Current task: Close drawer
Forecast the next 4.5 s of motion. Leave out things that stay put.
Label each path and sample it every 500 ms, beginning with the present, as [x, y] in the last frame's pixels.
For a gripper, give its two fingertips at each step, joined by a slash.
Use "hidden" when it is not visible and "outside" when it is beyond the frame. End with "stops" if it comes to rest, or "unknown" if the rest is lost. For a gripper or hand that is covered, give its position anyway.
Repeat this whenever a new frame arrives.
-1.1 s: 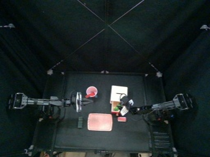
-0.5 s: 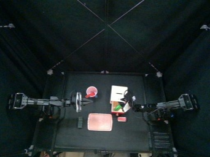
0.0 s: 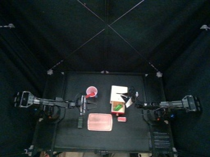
wooden drawer with red front: [118, 108] [118, 108] [118, 108] [118, 108] [118, 108] [118, 108] [118, 108] [118, 108] [118, 103] [119, 98]
green toy vegetable: [118, 107] [118, 107] [118, 107] [118, 107] [118, 107] [118, 107] [118, 107] [118, 107] [119, 103] hidden
robot's left gripper: [96, 104]/[95, 111] [106, 99]/[107, 105] [114, 86]/[117, 91] [117, 80]/[120, 83] [118, 82]/[122, 85] [118, 83]/[121, 86] stops
robot's right gripper: [121, 96]/[124, 93] [123, 97]/[124, 96] [123, 106]/[123, 106] [122, 113]/[122, 113] [120, 116]/[120, 115] [118, 117]/[118, 116] [118, 117]/[118, 117] [118, 114]/[118, 113] [118, 108]/[118, 108] [119, 103]/[119, 103]

